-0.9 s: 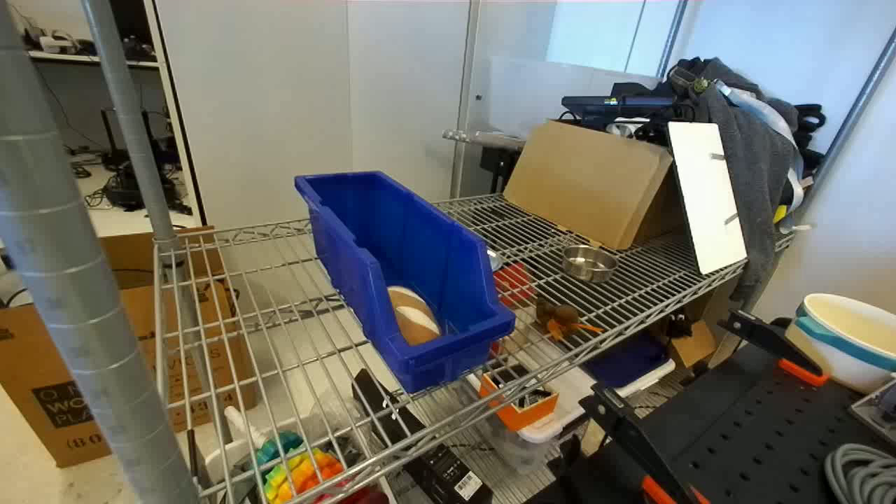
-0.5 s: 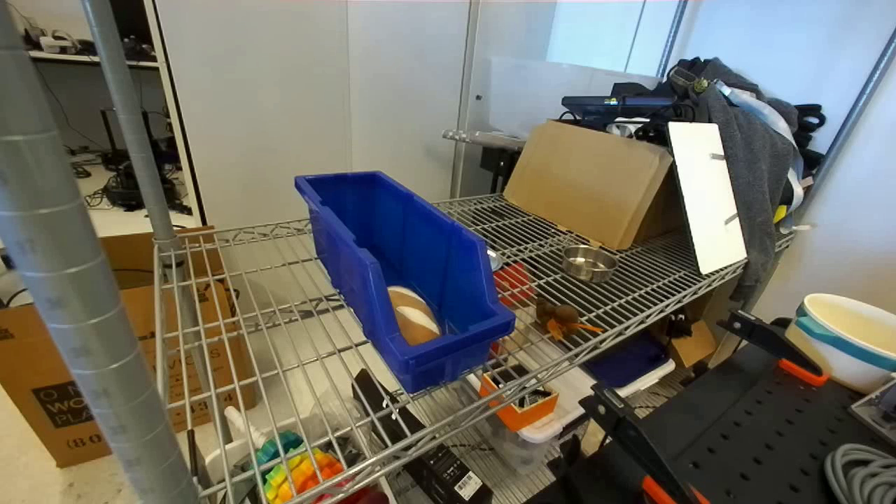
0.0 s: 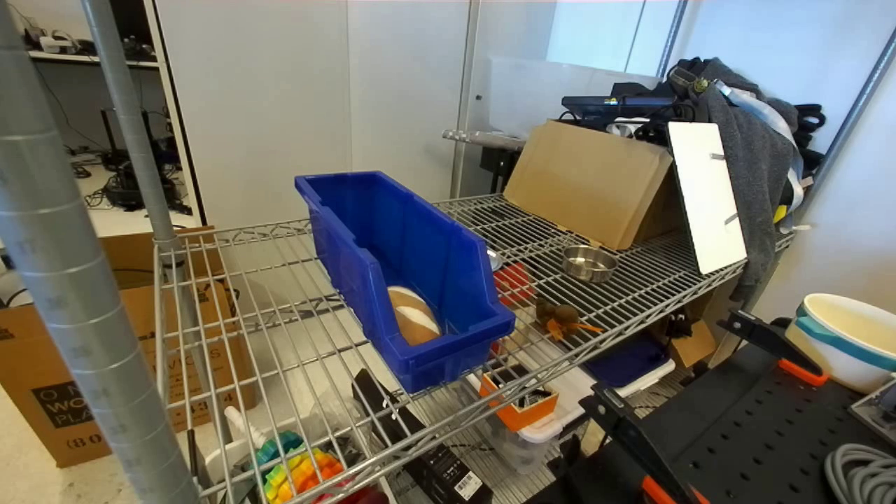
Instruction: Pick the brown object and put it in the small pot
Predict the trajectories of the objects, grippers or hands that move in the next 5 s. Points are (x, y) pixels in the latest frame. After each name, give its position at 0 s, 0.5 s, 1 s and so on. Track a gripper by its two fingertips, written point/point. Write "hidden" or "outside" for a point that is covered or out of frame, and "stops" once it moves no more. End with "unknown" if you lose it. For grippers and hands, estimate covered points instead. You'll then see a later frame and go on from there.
small brown toy: (561, 319) (561, 319) (561, 319) (561, 319) (561, 319) (558, 321) (553, 289) (570, 224) (589, 202) (589, 245) (587, 259)
gripper: outside (846, 14)/outside (715, 183)/(674, 179) (634, 259)/(590, 267) (600, 297)/(559, 313) (568, 315)/(541, 327) (549, 302)/(541, 305) (573, 212)/(568, 212) (591, 200)/(585, 199) (589, 246)/(583, 246) (588, 256)/(572, 255)

